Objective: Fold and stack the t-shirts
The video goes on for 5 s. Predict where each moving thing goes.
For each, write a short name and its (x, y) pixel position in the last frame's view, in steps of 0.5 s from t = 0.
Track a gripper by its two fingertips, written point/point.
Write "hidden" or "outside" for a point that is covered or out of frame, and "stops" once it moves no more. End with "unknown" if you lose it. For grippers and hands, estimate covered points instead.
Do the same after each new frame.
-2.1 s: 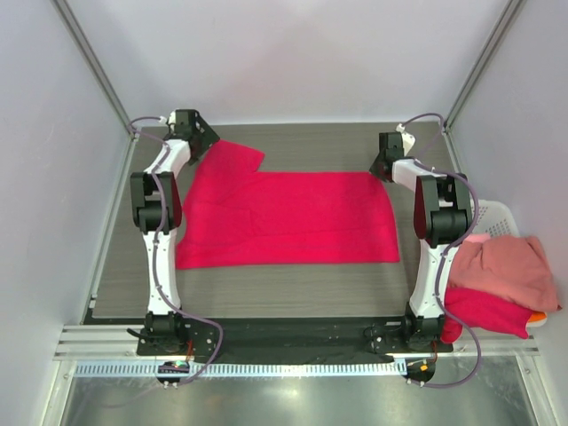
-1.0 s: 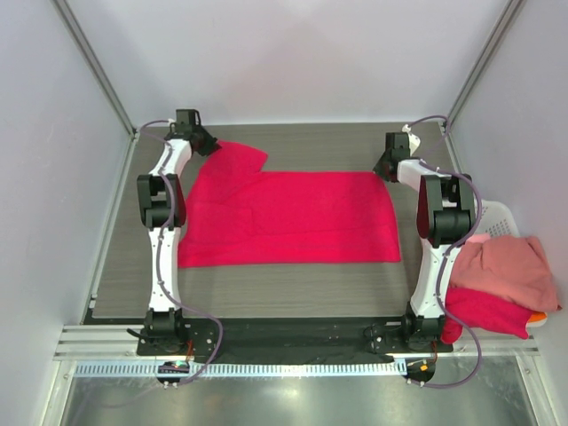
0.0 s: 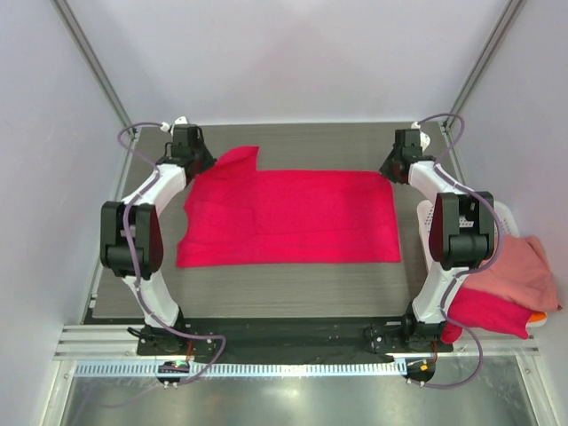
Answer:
red t-shirt: (286, 215) (287, 220) (289, 229) (289, 233) stops
robot's left gripper: (212, 161)/(212, 161) (206, 171)/(206, 171) (196, 182)/(196, 182) (192, 206)/(192, 206) (193, 229)/(193, 229) (198, 252)/(215, 241) (200, 227)/(219, 214) (200, 230)/(215, 216) (193, 238)/(208, 224) (192, 230)/(207, 216) (197, 216)/(212, 202)
robot's right gripper: (384, 175)/(385, 175) (392, 180)/(393, 180) (394, 190)/(394, 190) (396, 207)/(397, 208) (396, 216)/(399, 219) (363, 216)/(380, 225) (348, 211)/(364, 217) (389, 218)/(393, 221) (389, 231)/(394, 234) (287, 220)/(302, 220) (232, 211)/(243, 209)

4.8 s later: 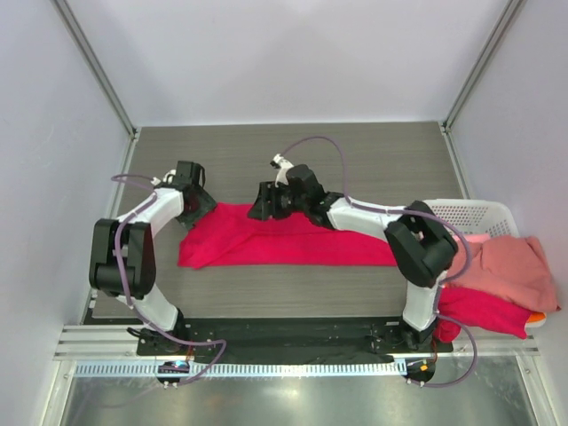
red t-shirt: (290, 234) (290, 234) (290, 234) (287, 235) (285, 236) (283, 236) (283, 236) (279, 236) (277, 236) (277, 236) (272, 228)
robot's left gripper: (196, 225)/(211, 211) (198, 225)/(213, 212) (198, 224)/(212, 212) (195, 224)/(209, 212) (193, 224)/(207, 212) (192, 225)/(206, 212) (192, 225)/(206, 212) (190, 221)/(205, 209) (185, 221)/(202, 207) (191, 252)/(209, 236) (200, 244)/(216, 229)
robot's right gripper: (249, 215)/(262, 213) (228, 219)/(237, 218) (230, 227)/(236, 226) (238, 230)/(238, 229) (248, 273)/(251, 271) (233, 271)/(244, 265) (207, 250)/(216, 246) (230, 291)/(236, 285) (272, 250)/(278, 248) (366, 252)/(366, 252) (361, 248)/(361, 248)

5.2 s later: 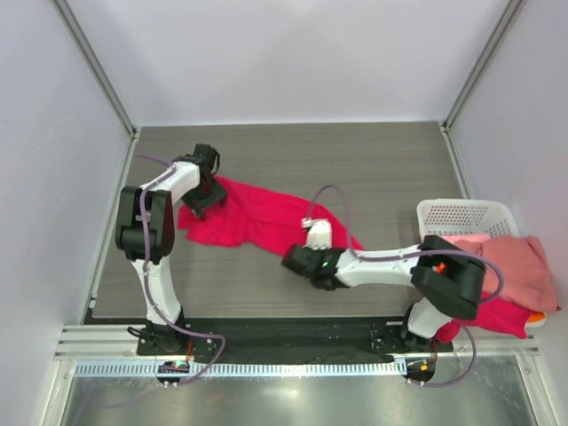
red t-shirt: (269, 222) (279, 237) (281, 241) (281, 241) (281, 241) (282, 241) (282, 241) (282, 241) (285, 245) (285, 241) (284, 229)
robot's left gripper: (206, 218)/(222, 206) (262, 172)/(278, 161) (258, 158)/(277, 143) (239, 208)/(264, 196) (232, 278)/(254, 269) (229, 308)/(251, 301) (235, 314)/(245, 310) (248, 317)/(248, 317) (261, 336)/(261, 336) (271, 337)/(271, 337) (264, 296)/(264, 296)
robot's right gripper: (315, 267)/(315, 267) (259, 267)/(274, 264) (307, 224)/(325, 227) (307, 274)/(324, 274) (304, 323)/(318, 322) (299, 328)/(310, 328) (307, 328)/(308, 328) (310, 327)/(311, 327) (324, 323)/(324, 323) (335, 317)/(336, 317) (329, 273)/(329, 273)

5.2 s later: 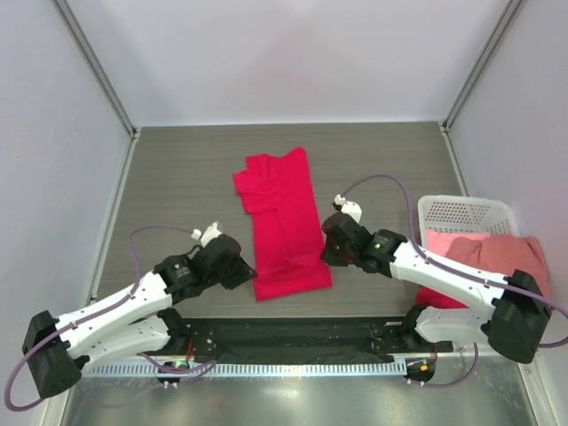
red t-shirt: (284, 224) (283, 218) (282, 215) (282, 215) (282, 215) (282, 215) (282, 215) (284, 218) (285, 213) (284, 203) (283, 194)
robot's left gripper: (255, 273)/(255, 273) (255, 247)/(255, 247) (255, 238)/(255, 238) (239, 237)/(261, 220) (244, 280)/(262, 269) (253, 284)/(266, 276) (259, 279)/(259, 279) (266, 286)/(266, 286) (262, 252)/(262, 252) (253, 211)/(253, 211) (246, 175)/(254, 166)
robot's right gripper: (323, 256)/(324, 256) (318, 232)/(318, 232) (316, 221)/(316, 221) (311, 218)/(333, 221) (322, 258)/(337, 260) (326, 267)/(327, 267) (327, 269)/(327, 269) (333, 266)/(333, 266) (332, 233)/(332, 233) (323, 188)/(323, 188) (299, 149)/(316, 156)

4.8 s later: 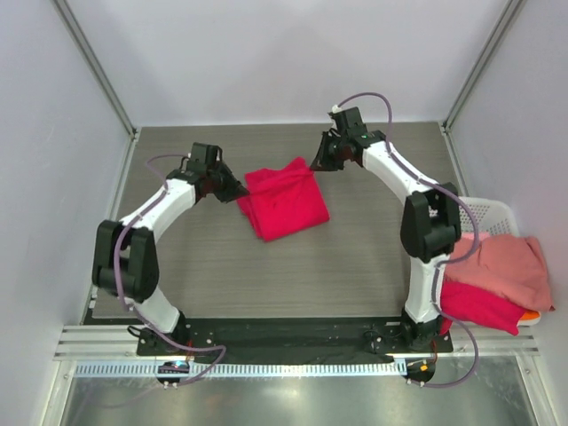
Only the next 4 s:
red t-shirt: (283, 200) (282, 191) (282, 191) (282, 191) (314, 187) (367, 181) (398, 179) (404, 178) (404, 178)
robot's left gripper: (248, 192)/(248, 192) (239, 187)/(254, 170) (229, 206)/(248, 191) (227, 235)/(248, 224) (220, 248)/(241, 239) (224, 246)/(244, 239) (225, 246)/(246, 239) (226, 244)/(248, 239) (227, 249)/(251, 246)
robot's right gripper: (313, 168)/(313, 168) (302, 158)/(322, 166) (310, 180)/(328, 181) (313, 190)/(327, 191) (328, 187)/(328, 187) (426, 179)/(432, 181) (414, 144)/(441, 155) (337, 199)/(368, 200) (344, 223)/(373, 226)

